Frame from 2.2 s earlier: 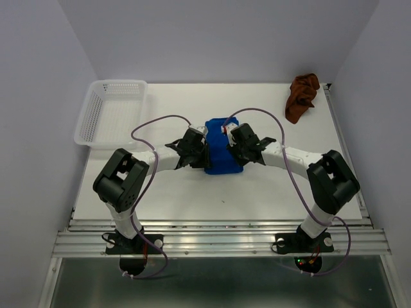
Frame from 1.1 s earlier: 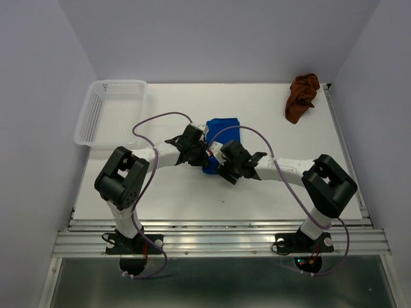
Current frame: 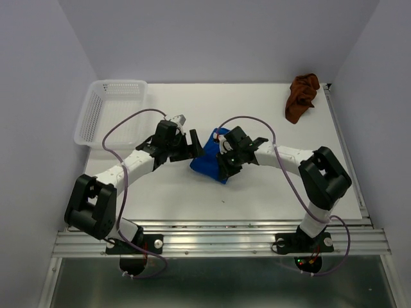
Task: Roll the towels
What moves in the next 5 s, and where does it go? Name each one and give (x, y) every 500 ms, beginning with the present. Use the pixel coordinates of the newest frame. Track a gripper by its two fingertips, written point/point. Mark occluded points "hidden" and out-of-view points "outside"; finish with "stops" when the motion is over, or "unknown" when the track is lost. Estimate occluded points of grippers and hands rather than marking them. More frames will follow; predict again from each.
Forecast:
blue towel: (216, 155) (220, 156) (222, 155) (223, 154) (223, 152) (225, 151) (225, 149) (224, 150) (220, 154) (220, 156) (221, 158)
robot's left gripper: (187, 156)/(205, 153) (188, 166)/(204, 163) (194, 169)/(210, 166) (199, 164)/(214, 160) (199, 161)/(212, 156) (199, 161)/(213, 156) (199, 162)/(213, 156) (197, 164)/(213, 157) (197, 167)/(213, 159) (201, 163)/(216, 155) (210, 158)/(210, 158)
robot's right gripper: (218, 180)/(220, 179) (222, 178)/(224, 178) (222, 177)/(223, 178) (222, 176)/(225, 177) (224, 163)/(235, 159) (218, 172)/(227, 161) (223, 175)/(229, 167) (220, 174)/(222, 172) (218, 173)/(220, 173) stops

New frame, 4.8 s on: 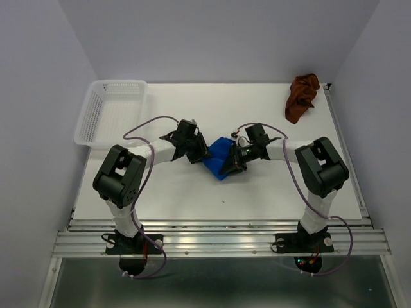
blue towel: (220, 158) (221, 158) (221, 158) (222, 158) (214, 162) (216, 159) (217, 156) (217, 157) (216, 158) (214, 159) (213, 163)
robot's left gripper: (205, 160)/(212, 157) (205, 158)/(206, 158) (203, 163)/(204, 163) (202, 165)/(204, 164) (194, 161)/(212, 153) (196, 160)/(213, 152) (203, 162)/(215, 157) (205, 159)/(215, 155) (205, 160)/(215, 156) (201, 164)/(217, 156) (194, 168)/(211, 158)
robot's right gripper: (218, 174)/(220, 175) (220, 167)/(230, 165) (206, 175)/(217, 163) (209, 181)/(214, 175) (214, 175)/(216, 173) (215, 168)/(217, 168) (218, 164)/(222, 164) (214, 161)/(226, 153) (211, 171)/(223, 163) (220, 166)/(221, 165) (217, 171)/(218, 170)

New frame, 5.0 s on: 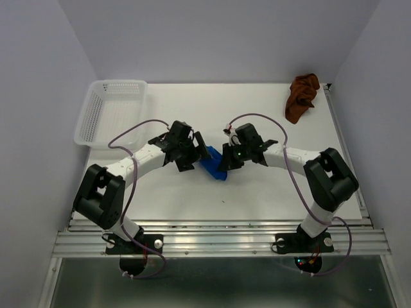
blue towel: (213, 163) (213, 160) (216, 158) (216, 153) (208, 135) (184, 104) (148, 82) (133, 85) (130, 90) (129, 98) (127, 101)
robot's left gripper: (194, 167)/(212, 158) (198, 170)/(214, 161) (206, 165)/(220, 157) (207, 157)/(218, 151) (211, 146)/(212, 146) (184, 107)/(185, 106) (136, 72)/(138, 71) (129, 88)/(131, 86) (129, 94)/(130, 92) (124, 105)/(129, 100) (118, 107)/(129, 95)
robot's right gripper: (217, 171)/(218, 171) (220, 166)/(221, 167) (223, 164)/(224, 165) (224, 160)/(225, 161) (227, 145)/(237, 149) (243, 130)/(259, 130) (240, 131)/(257, 133) (237, 127)/(254, 130) (237, 130)/(254, 133) (237, 128)/(255, 131) (245, 114)/(264, 118)

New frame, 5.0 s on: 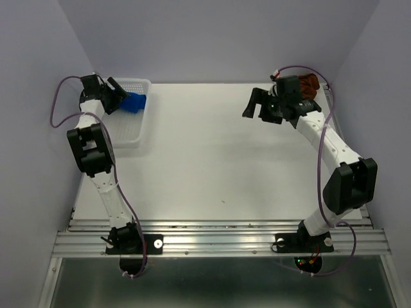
brown towel: (301, 98) (301, 98) (300, 98) (279, 119) (244, 154) (229, 170) (229, 170) (229, 170) (225, 170) (215, 171) (206, 173)
robot's left gripper: (118, 107)/(129, 95) (107, 95)/(119, 81) (129, 111)/(143, 98) (149, 140)/(162, 128) (141, 147)/(156, 135) (169, 183)/(186, 175) (186, 192)/(207, 189) (187, 188)/(200, 189) (189, 181)/(189, 181) (169, 166)/(169, 166) (158, 164)/(158, 164)
robot's right gripper: (245, 114)/(264, 118) (290, 89)/(309, 97) (298, 101)/(298, 101) (259, 66)/(260, 66) (268, 146)/(288, 146) (277, 148)/(299, 154) (277, 152)/(299, 159) (277, 153)/(299, 159) (267, 157)/(288, 161) (248, 178)/(269, 177) (247, 187)/(267, 183)

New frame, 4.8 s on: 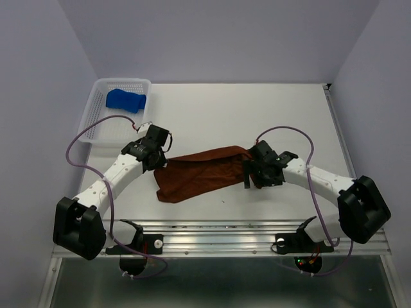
brown towel: (207, 173) (205, 173) (204, 173) (214, 156) (220, 152) (226, 157) (230, 142) (233, 127) (241, 125) (242, 135) (235, 147)
robot's left gripper: (159, 164)/(159, 164) (158, 163)/(158, 163) (156, 163)/(156, 163) (148, 137)/(148, 137) (118, 125)/(118, 125) (142, 123)/(142, 123) (169, 118)/(169, 118) (172, 102)/(172, 102) (162, 94)/(162, 94) (143, 106)/(143, 106) (172, 115)/(172, 115)
robot's right gripper: (248, 186)/(269, 184) (251, 184)/(263, 182) (257, 183)/(257, 183) (275, 139)/(275, 139) (338, 123)/(338, 123) (330, 125)/(330, 125) (303, 124)/(303, 124) (297, 100)/(297, 100) (332, 98)/(332, 98) (349, 118)/(349, 118) (302, 128)/(302, 128)

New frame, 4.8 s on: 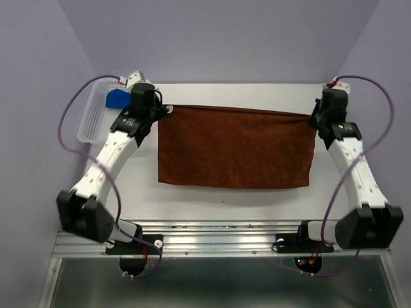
brown towel: (235, 148) (236, 145) (237, 143) (238, 142) (239, 144) (240, 146) (241, 148) (246, 150) (246, 150) (244, 151) (242, 152)
robot's left gripper: (162, 106)/(162, 106) (177, 104)/(177, 104) (175, 119)/(175, 119) (173, 125)/(173, 125) (173, 133)/(173, 133) (173, 140)/(173, 140) (175, 143)/(175, 143) (163, 148)/(176, 145) (165, 134)/(184, 128) (183, 150)/(201, 146) (176, 154)/(194, 150)
robot's right gripper: (318, 119)/(318, 119) (300, 117)/(300, 117) (302, 122)/(302, 122) (306, 140)/(306, 140) (308, 144)/(308, 144) (308, 150)/(308, 150) (309, 160)/(309, 160) (311, 161)/(325, 164) (301, 143)/(324, 151) (289, 152)/(309, 160) (296, 155)/(314, 166)

